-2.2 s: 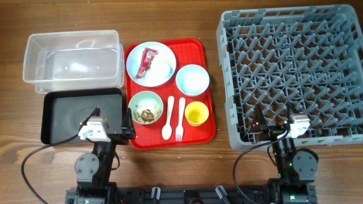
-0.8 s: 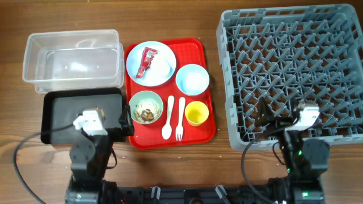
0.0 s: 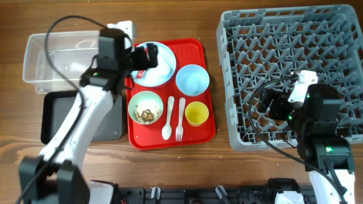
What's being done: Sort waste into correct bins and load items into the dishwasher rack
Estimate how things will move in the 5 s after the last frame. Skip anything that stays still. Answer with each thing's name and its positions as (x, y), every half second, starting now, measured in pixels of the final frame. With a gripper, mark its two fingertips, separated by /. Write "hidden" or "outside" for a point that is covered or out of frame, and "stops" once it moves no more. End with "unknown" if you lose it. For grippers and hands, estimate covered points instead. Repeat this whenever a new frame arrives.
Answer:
red wrapper: (146, 62) (146, 63) (146, 62) (147, 62) hidden hidden hidden (93, 66) stops
crumpled white napkin: (161, 65) hidden hidden (105, 63) (106, 63) (106, 64) (106, 64) (106, 64) hidden (106, 64) (106, 64)
green bowl: (146, 108) (146, 108) (146, 108) (146, 108) (146, 108) (146, 108) (146, 108) (147, 107) (131, 103) (112, 102) (104, 101)
rice and food scraps: (147, 113) (147, 113) (147, 113) (147, 113) (147, 113) (147, 113) (147, 113) (148, 113) (132, 109) (109, 109) (99, 115)
robot's left gripper: (128, 51)/(155, 49) (162, 67)/(163, 67) (91, 53)/(105, 47) (133, 57)/(153, 58) (145, 68)/(145, 68) (94, 53)/(95, 53) (124, 67)/(138, 64) (163, 108)/(173, 109) (164, 104)/(164, 104) (120, 94)/(120, 94) (100, 93)/(100, 93)

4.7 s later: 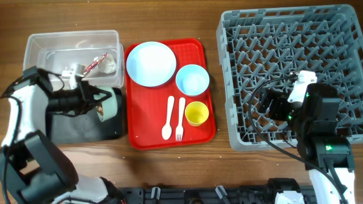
green bowl: (107, 103) (102, 100) (99, 98) (108, 93) (126, 85) (143, 89) (151, 97) stops
rice and food scraps: (101, 110) (97, 118) (96, 121) stops
yellow cup: (196, 113) (196, 113) (196, 113) (196, 113) (196, 113) (196, 113) (196, 113) (196, 113) (197, 89) (198, 65) (210, 70)
robot's left gripper: (111, 94)/(111, 94) (99, 91)/(99, 91) (89, 86)/(89, 86) (88, 85)/(88, 85) (123, 79)/(123, 79) (160, 88)/(160, 88) (168, 99)/(168, 99) (166, 91)/(177, 91) (184, 110)/(189, 111) (190, 79)/(190, 79) (213, 77)/(213, 77)
robot's right gripper: (260, 91)/(290, 95) (260, 91)/(290, 95) (260, 91)/(290, 95) (260, 91)/(290, 95) (260, 91)/(290, 95) (260, 91)/(290, 95) (260, 91)/(290, 95) (260, 91)/(290, 95) (260, 91)/(290, 96) (251, 87)/(279, 86) (222, 92)/(225, 75)

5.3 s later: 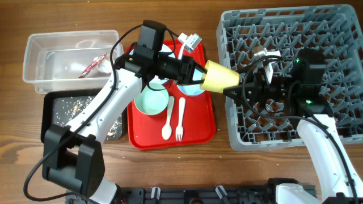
yellow cup: (220, 78) (220, 72) (255, 81) (283, 90) (280, 93) stops
light blue bowl: (192, 80) (192, 80) (192, 80) (192, 80) (192, 80) (192, 80) (191, 80) (191, 80) hidden hidden (254, 25)
robot's left gripper: (214, 79)/(214, 79) (205, 81)/(213, 78) (135, 78)/(154, 71) (127, 77)/(148, 71) (127, 77)/(148, 71) (112, 95)/(136, 86) (84, 103)/(106, 87) stops
robot's right gripper: (224, 91)/(223, 78) (223, 83)/(226, 75) (249, 84)/(266, 84) (281, 92)/(299, 99) (277, 89)/(302, 99) (254, 68)/(279, 73) (198, 74)/(214, 73) (206, 81)/(207, 81) (256, 4)/(256, 4) (277, 5)/(278, 5) (264, 22)/(264, 22)

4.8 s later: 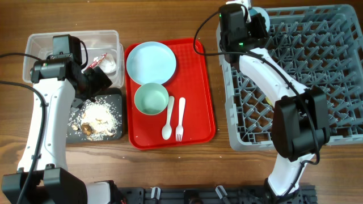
green bowl: (151, 99) (151, 99) (151, 99) (152, 100) (181, 82) (284, 12) (289, 30) (279, 34) hidden (266, 42) (266, 42)
light blue bowl: (257, 22) (250, 29) hidden (238, 44) stops
robot's left gripper: (84, 102)/(106, 85) (84, 101)/(106, 85) (81, 105)/(105, 88) (70, 111)/(95, 91) (70, 111)/(95, 91) (70, 108)/(94, 88) stops
robot's right gripper: (264, 19)/(264, 19) (256, 35)/(257, 35) (208, 51)/(226, 45) (165, 102)/(174, 100) (174, 97)/(174, 97) (322, 3)/(322, 3) (300, 28)/(301, 28) (295, 25)/(295, 25) (264, 43)/(280, 39) (180, 107)/(196, 105) (173, 133)/(188, 137)

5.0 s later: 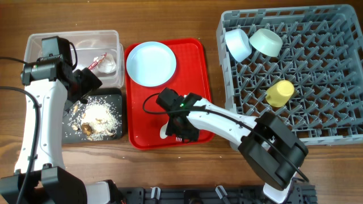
white plastic fork: (181, 120) (182, 120) (183, 120) hidden hidden (239, 93) (239, 93) (239, 93) (239, 93) hidden hidden
white plastic spoon: (171, 118) (171, 118) (171, 118) (171, 118) (171, 118) (171, 118) (170, 118) (177, 121) (177, 121) (209, 106) (240, 91)
robot's right gripper: (173, 133)/(188, 137) (177, 131)/(185, 133) (180, 131)/(186, 132) (237, 96)/(243, 96) (235, 101)/(251, 99) (173, 100)/(190, 96) (158, 126)/(175, 126) (175, 129)/(185, 130) (175, 133)/(184, 134) (219, 91)/(228, 91) (237, 102)/(245, 100)

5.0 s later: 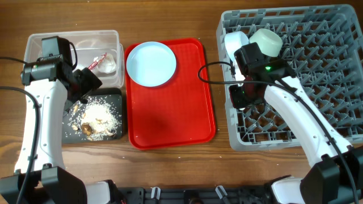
light blue plate: (151, 64) (151, 64) (151, 64) (151, 64) (151, 64) (155, 64) (173, 61) (237, 37) (272, 75) (261, 78) (261, 84)
robot's left gripper: (70, 107)/(94, 87) (70, 107)/(94, 87) (70, 107)/(94, 87) (70, 106)/(94, 87) (70, 106)/(94, 87) (70, 106)/(94, 87) (70, 106)/(94, 87) (75, 103)/(99, 83) (102, 93)/(127, 78) stops
robot's right gripper: (237, 102)/(245, 100) (238, 99)/(247, 98) (236, 105)/(255, 101) (200, 55)/(217, 51) (170, 58)/(187, 55) (177, 76)/(184, 76) (188, 76)/(188, 76) (271, 39)/(271, 39) (306, 70)/(306, 70) (285, 70)/(286, 70) (268, 65)/(268, 65)

